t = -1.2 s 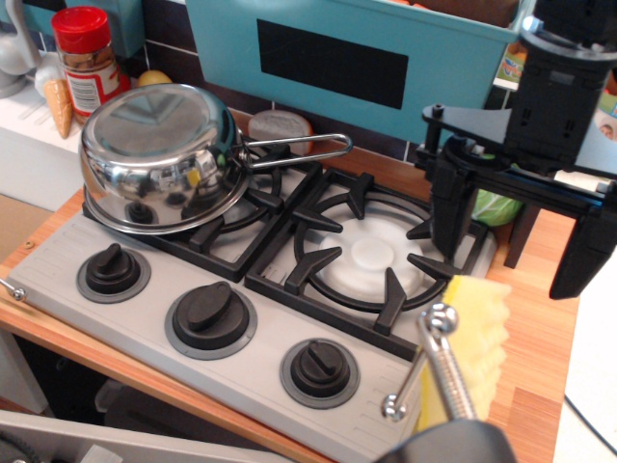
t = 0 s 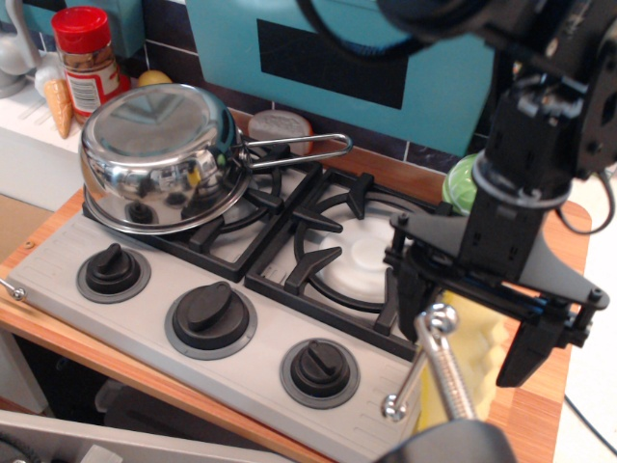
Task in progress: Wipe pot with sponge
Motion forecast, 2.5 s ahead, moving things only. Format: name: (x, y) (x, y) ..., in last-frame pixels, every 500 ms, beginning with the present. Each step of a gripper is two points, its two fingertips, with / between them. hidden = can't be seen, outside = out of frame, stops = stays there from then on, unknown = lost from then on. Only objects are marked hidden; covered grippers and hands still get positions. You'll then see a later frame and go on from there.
yellow sponge: (463, 359) (369, 265) (275, 171) (193, 94) (153, 83) (121, 73)
steel pot: (169, 159) (169, 159) (169, 159) (166, 159) (151, 156) (140, 154)
black robot gripper: (412, 338)/(507, 385) (325, 232)/(396, 264) (239, 127)/(285, 143) (160, 41)/(187, 46) (112, 37)/(139, 42) (73, 33)/(100, 40)

